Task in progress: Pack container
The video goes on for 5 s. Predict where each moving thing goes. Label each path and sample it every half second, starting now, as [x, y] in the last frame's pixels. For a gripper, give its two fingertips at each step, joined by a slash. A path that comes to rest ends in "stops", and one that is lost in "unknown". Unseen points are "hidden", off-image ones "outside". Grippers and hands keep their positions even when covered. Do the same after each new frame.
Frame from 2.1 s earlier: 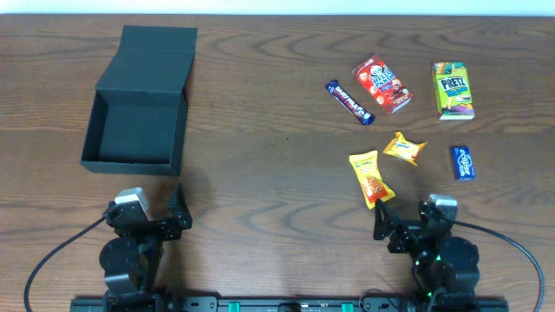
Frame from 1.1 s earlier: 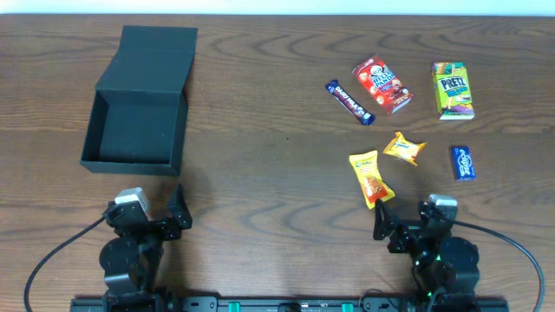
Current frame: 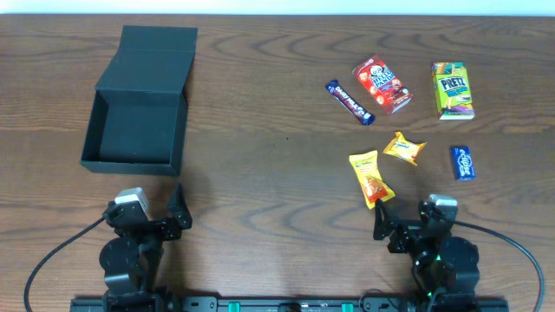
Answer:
black box with open lid: [140, 102] [140, 102] [140, 102] [140, 102] [140, 102] [140, 102] [142, 102] [151, 103] [181, 105] [224, 110] [265, 114]
left gripper: [179, 185]/[136, 189] [182, 184]/[138, 188] [184, 181]/[140, 185] [180, 162]/[130, 162] [172, 117]/[125, 117] [181, 121]/[147, 121] [186, 129]/[171, 129] [195, 131]/[189, 130] [225, 135]/[219, 134] [267, 146]/[261, 145] [307, 155]/[299, 153]

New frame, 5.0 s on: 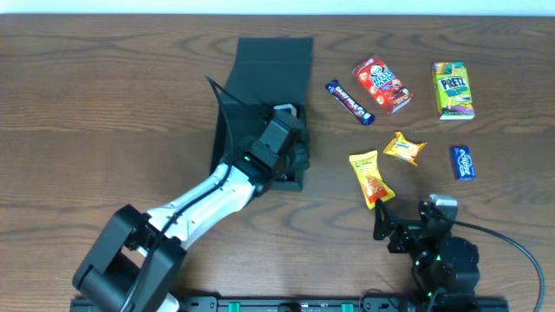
left gripper: [306, 156]/[300, 154] [320, 142]/[290, 139] [297, 127]/[247, 120] [242, 128]/[180, 122] [247, 146]/[209, 140] [231, 145]/[222, 143] [233, 144]/[226, 143] [236, 140]/[229, 140] [253, 135]/[219, 138] [241, 136]/[194, 135] [219, 159]/[168, 152]

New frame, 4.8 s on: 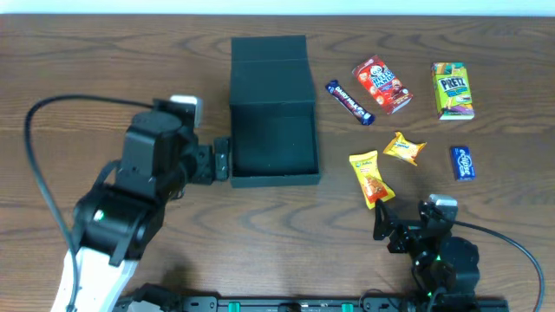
left gripper: [225, 149]/[176, 144] [209, 173]/[157, 165] [208, 198]/[157, 184] [208, 205]/[157, 191] stops
right gripper: [379, 200]/[422, 202] [379, 200]/[422, 202] [380, 199]/[424, 202] [366, 201]/[400, 207] [365, 191]/[397, 191] [397, 136]/[437, 140] [424, 92]/[469, 99] [430, 92]/[471, 98] [435, 93]/[472, 98] stops

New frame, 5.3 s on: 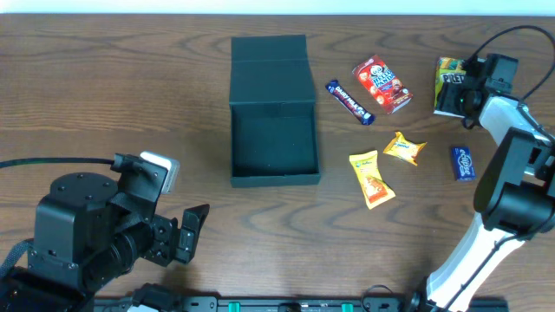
green Pretz box: [452, 87] [427, 62] [390, 45] [341, 80] [307, 115] [294, 133] [295, 139] [297, 145] stops
right gripper: [435, 96]/[467, 101] [412, 79]/[446, 81] [379, 67]/[413, 66] [329, 96]/[362, 94] [292, 125]/[326, 125] [279, 130]/[316, 130] [282, 119]/[323, 118] [284, 108]/[330, 106] [340, 85]/[383, 79] [377, 75]/[414, 63] [373, 84]/[409, 70]

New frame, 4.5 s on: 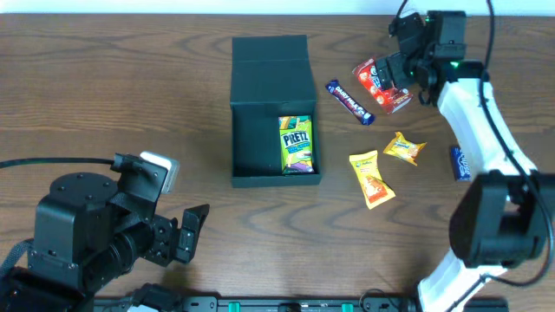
red Hello Panda box: [382, 84] [382, 84] [382, 84] [381, 84] [381, 79] [359, 70] [315, 79] [295, 106] [275, 132] [263, 148] [263, 148]
right gripper: [377, 75]/[414, 63] [373, 84]/[409, 70] [369, 94]/[404, 78] [368, 97]/[399, 83] [370, 89]/[398, 81] [349, 81]/[377, 74] [304, 90]/[335, 81] [278, 110]/[314, 105] [252, 131]/[293, 129] [243, 129]/[288, 128] [283, 99]/[328, 94]

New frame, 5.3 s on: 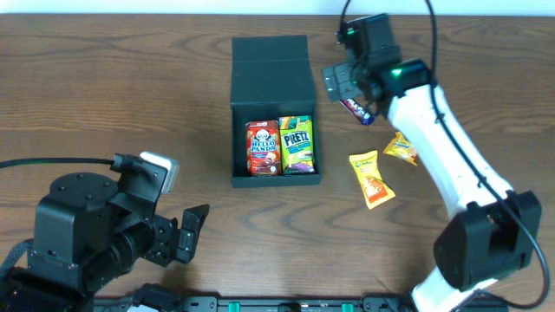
blue Dairy Milk bar: [350, 102] [350, 102] [350, 102] [350, 102] [350, 102] [340, 91] [304, 85] [268, 107] [256, 124] [248, 136] [245, 142]
right gripper: [326, 85]/[371, 75] [344, 100]/[375, 83] [343, 107]/[365, 94] [346, 108]/[359, 99] [347, 105]/[356, 100] [336, 94]/[346, 91] [300, 91]/[311, 88] [262, 112]/[274, 110] [250, 127]/[261, 126] [242, 135]/[256, 135] [242, 132]/[261, 131]

